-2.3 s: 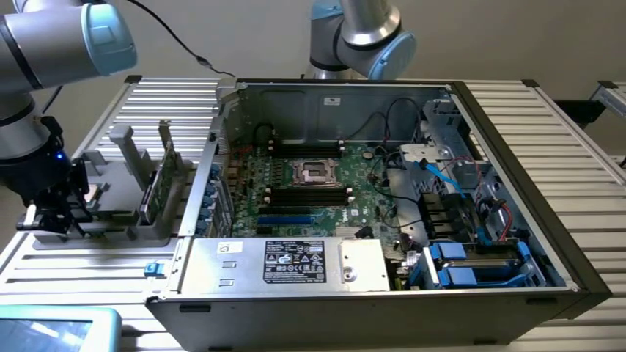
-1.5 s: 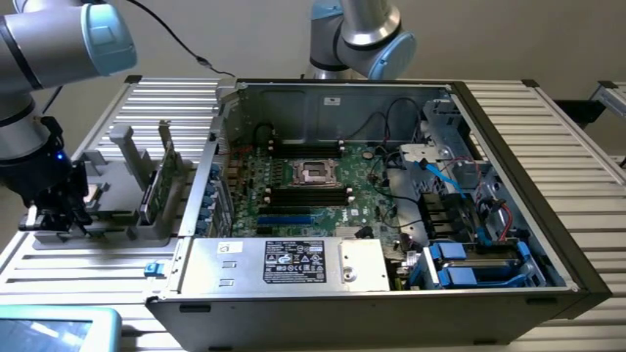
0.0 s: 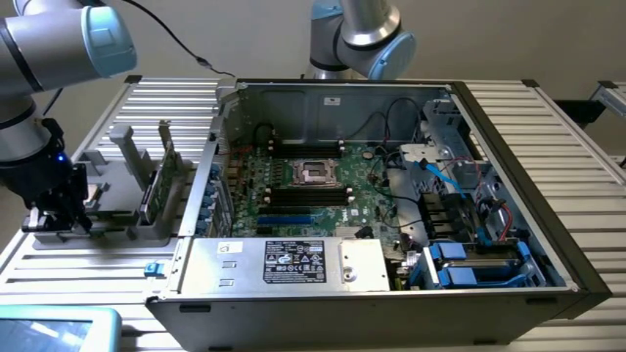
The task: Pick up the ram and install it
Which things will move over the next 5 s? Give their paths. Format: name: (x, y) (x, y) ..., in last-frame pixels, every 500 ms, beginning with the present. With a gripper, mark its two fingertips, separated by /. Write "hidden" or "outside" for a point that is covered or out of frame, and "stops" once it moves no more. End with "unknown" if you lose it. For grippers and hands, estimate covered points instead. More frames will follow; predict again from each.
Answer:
green RAM stick: (83, 234) (83, 234) (83, 234) (83, 234) (82, 232) (76, 225) (68, 217) (59, 208) (51, 198) (40, 188) (30, 176)
gripper: (85, 229)/(82, 235) (84, 231)/(82, 234) (83, 232)/(83, 232) (83, 232)/(83, 232) (82, 231)/(82, 232) (75, 224)/(75, 224) (68, 215)/(67, 216) (59, 206)/(59, 206) (50, 196)/(50, 197) (41, 186)/(41, 186) (31, 174)/(30, 174)

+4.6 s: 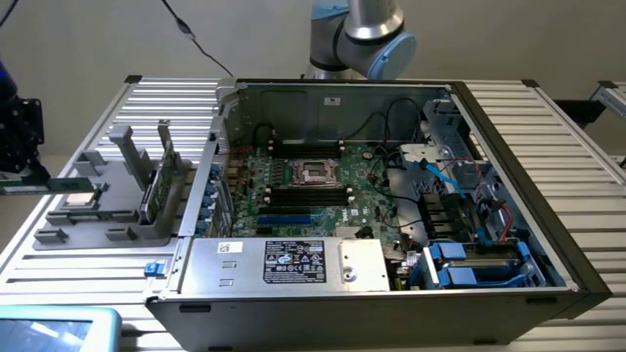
green RAM stick: (38, 186) (28, 174) (17, 162) (7, 151) (1, 138) (0, 132) (0, 129) (13, 129) (26, 129) (39, 128) (53, 128)
gripper: (39, 183)/(39, 184) (29, 171)/(28, 172) (17, 159)/(17, 159) (6, 146)/(6, 146) outside outside outside outside (14, 123)/(13, 123) (33, 122)/(33, 123) (52, 122)/(52, 122)

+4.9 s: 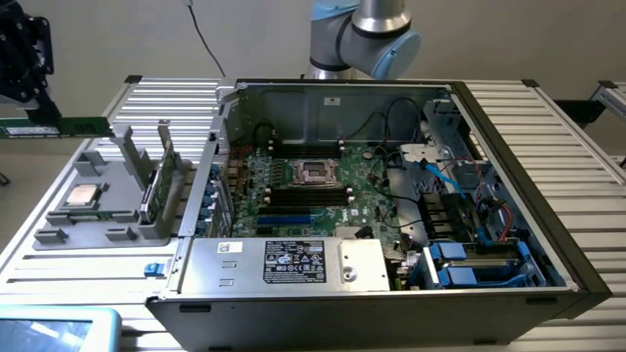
green RAM stick: (49, 128) (68, 127) (85, 127) (103, 127) (126, 126) (147, 125) (166, 124) (186, 123) (205, 122) (223, 123) (241, 126)
gripper: (48, 122)/(48, 122) (68, 122)/(68, 122) (88, 121)/(88, 121) (109, 121)/(108, 121) (129, 120)/(129, 120) (150, 119)/(150, 119) (170, 118)/(170, 118) (190, 116)/(190, 117) (210, 115)/(210, 116) (228, 116)/(228, 116) (247, 119)/(247, 119)

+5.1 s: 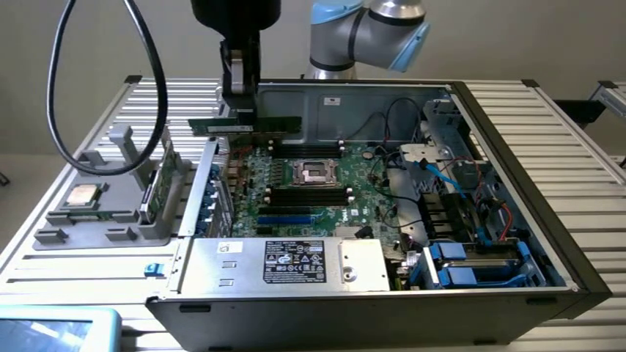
green RAM stick: (245, 126) (254, 130) (259, 133) (260, 136) (261, 139) (264, 140) (268, 140) (284, 140) (296, 140) (302, 138) (303, 131)
gripper: (249, 120)/(249, 120) (261, 125)/(261, 125) (263, 126)/(263, 126) (263, 130)/(263, 130) (264, 132)/(264, 133) (267, 134)/(267, 134) (270, 134)/(270, 134) (287, 134)/(287, 134) (305, 133)/(305, 134) (306, 133)/(306, 133) (306, 126)/(306, 126)

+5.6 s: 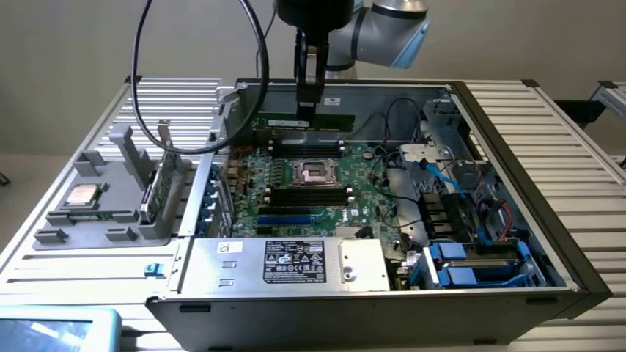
green RAM stick: (303, 122) (307, 117) (312, 110) (318, 104) (319, 104) (320, 105) (319, 107) (319, 110) (318, 112) (317, 115) (316, 121)
gripper: (306, 116)/(306, 116) (308, 109)/(308, 109) (314, 103)/(314, 103) (320, 98)/(320, 98) (321, 97)/(321, 97) (321, 97)/(321, 97) (321, 97)/(321, 97) (321, 99)/(321, 99) (320, 104)/(320, 105) (319, 110)/(319, 110) (319, 115)/(319, 115)

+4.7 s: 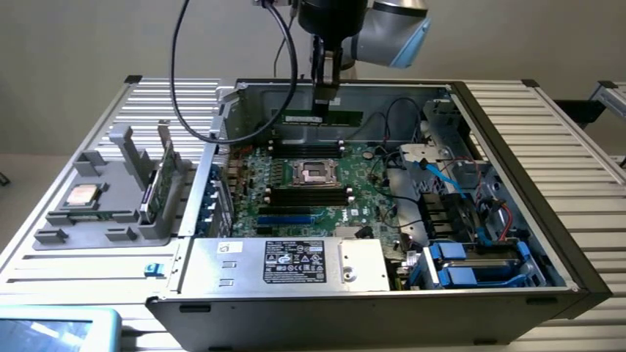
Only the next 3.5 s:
green RAM stick: (317, 117) (316, 123) (315, 130) (314, 138) (313, 143) (312, 147) (310, 152) (309, 157)
gripper: (319, 112)/(319, 112) (318, 117)/(318, 117) (318, 123)/(318, 123) (317, 132)/(317, 132) (316, 137)/(316, 137) (315, 142)/(315, 142) (313, 147)/(313, 147) (312, 153)/(312, 153)

